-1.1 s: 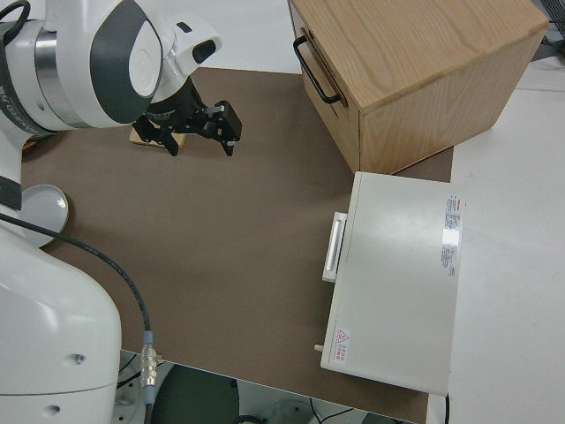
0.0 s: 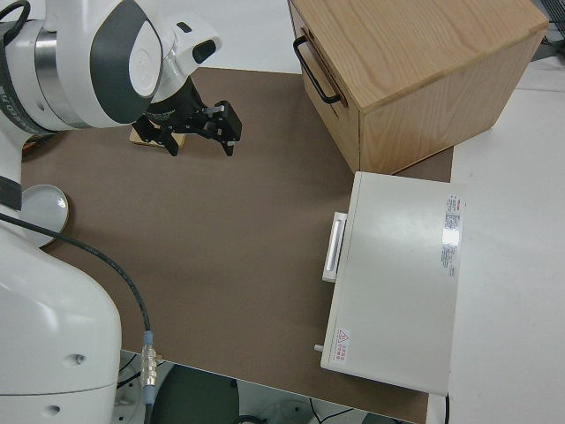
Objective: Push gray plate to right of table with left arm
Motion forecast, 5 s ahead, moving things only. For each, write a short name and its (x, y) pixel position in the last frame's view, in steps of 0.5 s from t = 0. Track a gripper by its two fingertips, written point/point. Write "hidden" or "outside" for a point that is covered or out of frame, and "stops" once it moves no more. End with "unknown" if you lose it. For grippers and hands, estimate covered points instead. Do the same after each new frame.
gray plate: (40, 216) (40, 216) (40, 216) (40, 216) (40, 216) (40, 216) (40, 217) (45, 218) (50, 219) (67, 221) (100, 227)
left gripper: outside outside outside (7, 202)/(4, 207) (10, 206)/(7, 210) (13, 209)/(10, 214) (17, 213)/(13, 217) (22, 214)/(18, 218) (27, 215)/(23, 219) (44, 218)/(40, 221) (76, 223)/(73, 227)

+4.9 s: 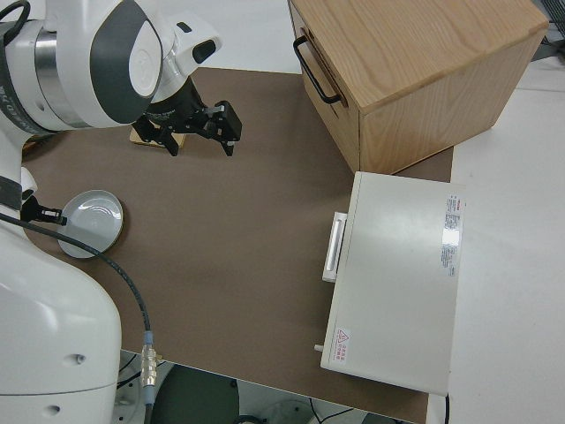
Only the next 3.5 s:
gray plate: (90, 224) (128, 233) (166, 242) (195, 246) (212, 248) stops
left gripper: (67, 221)/(64, 224) (102, 230)/(98, 234) (137, 240)/(133, 244) (165, 242)/(162, 248) (184, 242)/(182, 249) (162, 224)/(160, 231) (101, 188)/(98, 195) (60, 164)/(56, 170)

